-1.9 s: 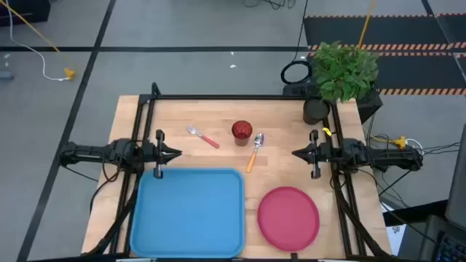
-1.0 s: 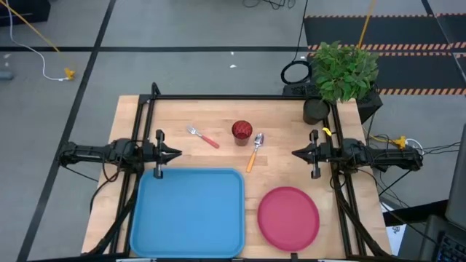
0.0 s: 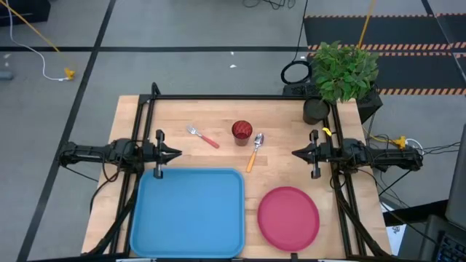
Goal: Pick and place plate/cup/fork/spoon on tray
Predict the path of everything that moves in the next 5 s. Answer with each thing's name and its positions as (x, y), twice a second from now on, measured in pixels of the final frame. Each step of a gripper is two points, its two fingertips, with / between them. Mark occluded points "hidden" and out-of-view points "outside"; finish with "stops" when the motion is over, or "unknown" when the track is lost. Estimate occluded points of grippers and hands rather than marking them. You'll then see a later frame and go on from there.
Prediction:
robot's left gripper: (182, 153)/(182, 154) (182, 153)/(182, 154) (182, 152)/(182, 154) (181, 150)/(181, 152) (160, 131)/(160, 133) (170, 109)/(170, 112) (219, 100)/(219, 103) (240, 117)/(240, 120) (239, 130)/(236, 138) (239, 136)/(235, 144) (239, 140)/(237, 144)

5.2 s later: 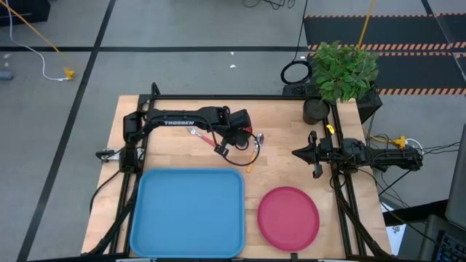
cup with red contents: (242, 132) (225, 144) (208, 156) (183, 172) (171, 182) (161, 185) (154, 178) (152, 177) (152, 177) (152, 177) hidden
robot's left gripper: (237, 140)/(237, 140) (232, 141)/(231, 142) (212, 161)/(211, 161) (178, 184)/(178, 185) (164, 202)/(164, 203) (155, 194)/(155, 195) (151, 186)/(151, 186) (153, 187)/(153, 187) (151, 182)/(151, 188) (155, 176)/(156, 182) (181, 160)/(182, 167)
robot's right gripper: (292, 153)/(292, 153) (292, 154)/(292, 154) (293, 153)/(293, 153) (294, 151)/(294, 151) (297, 148)/(297, 148) (298, 147)/(298, 147) (298, 148)/(298, 148) (298, 148)/(298, 148) (298, 147)/(298, 147) (295, 160)/(295, 160) (285, 182)/(284, 176)

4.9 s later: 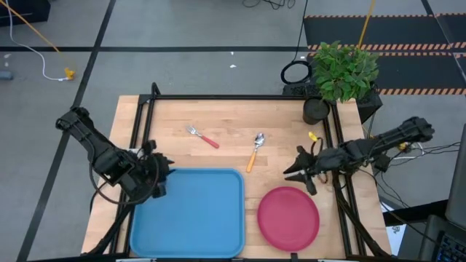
pink plate: (288, 218) (288, 218) (288, 218) (289, 219) (287, 220) (271, 216) (247, 207) (221, 210) (199, 217) (189, 218) (189, 218)
robot's left gripper: (175, 163)/(176, 169) (194, 164)/(195, 171) (196, 161)/(198, 167) (197, 159)/(199, 165) (197, 159)/(199, 165) (197, 157)/(199, 164) (197, 157)/(199, 164) (197, 150)/(199, 156) (193, 142)/(196, 148) stops
robot's right gripper: (285, 179)/(284, 174) (284, 190)/(283, 183) (283, 191)/(282, 183) (285, 190)/(285, 185) (284, 189)/(284, 189) (273, 181)/(273, 181) (255, 169)/(255, 169) (228, 175)/(228, 175) (205, 181)/(205, 181) (197, 185)/(197, 185) (198, 184)/(198, 184)

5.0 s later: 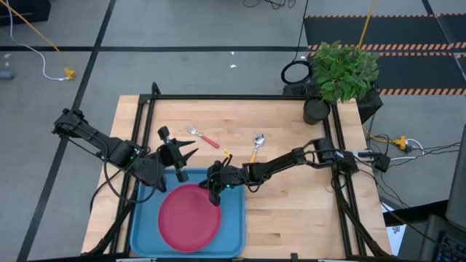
robot's right gripper: (198, 184)/(198, 184) (198, 182)/(198, 181) (198, 181)/(198, 180) (198, 180)/(198, 180) (196, 182)/(197, 178) (219, 200)/(218, 196) (221, 205)/(221, 204) (219, 208)/(219, 207) stops

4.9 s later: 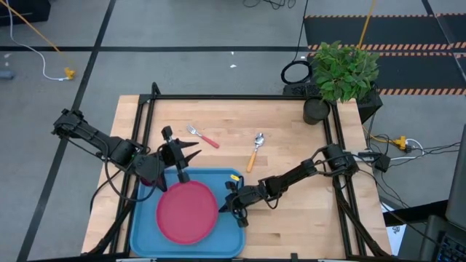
fork with pink handle: (203, 137) (203, 137) (203, 137) (203, 137) (203, 137) (203, 137) (202, 138) (203, 140) (206, 143) (209, 147) (210, 148)
robot's left gripper: (199, 143)/(201, 150) (199, 143)/(201, 150) (199, 142)/(201, 149) (199, 135)/(202, 142) (199, 135)/(202, 142) (199, 135)/(202, 142) (199, 135)/(202, 142) (199, 135)/(202, 142) (199, 135)/(202, 142) (197, 135)/(200, 141) (195, 131)/(198, 137)
robot's right gripper: (218, 211)/(218, 211) (216, 187)/(216, 187) (215, 152)/(215, 152) (207, 148)/(209, 144) (208, 147)/(212, 140) (210, 146)/(214, 139) (214, 147)/(216, 143) (214, 147)/(216, 145) (217, 149)/(218, 147) (219, 153)/(220, 151) (221, 153)/(222, 151)

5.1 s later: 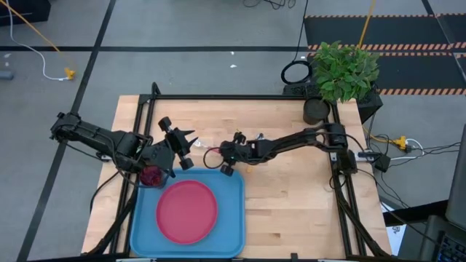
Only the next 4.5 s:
fork with pink handle: (210, 148) (213, 154) (226, 158) (241, 154) (247, 154) (249, 155) (250, 156) (252, 159) (253, 165) (250, 172)
robot's left gripper: (195, 131)/(198, 137) (194, 131)/(197, 137) (196, 134)/(199, 139) (216, 161)/(218, 168) (243, 163)/(247, 175) (251, 159)/(256, 170) (253, 152)/(258, 162) (255, 152)/(257, 157) (259, 161)/(260, 163) (256, 172)/(256, 174)
robot's right gripper: (221, 154)/(222, 151) (227, 160)/(228, 157) (241, 167)/(242, 164) (253, 165)/(255, 162) (258, 166)/(261, 164) (262, 169)/(264, 166) (261, 169)/(264, 167) (261, 170)/(263, 167) (255, 175)/(258, 171) (250, 180)/(255, 173)

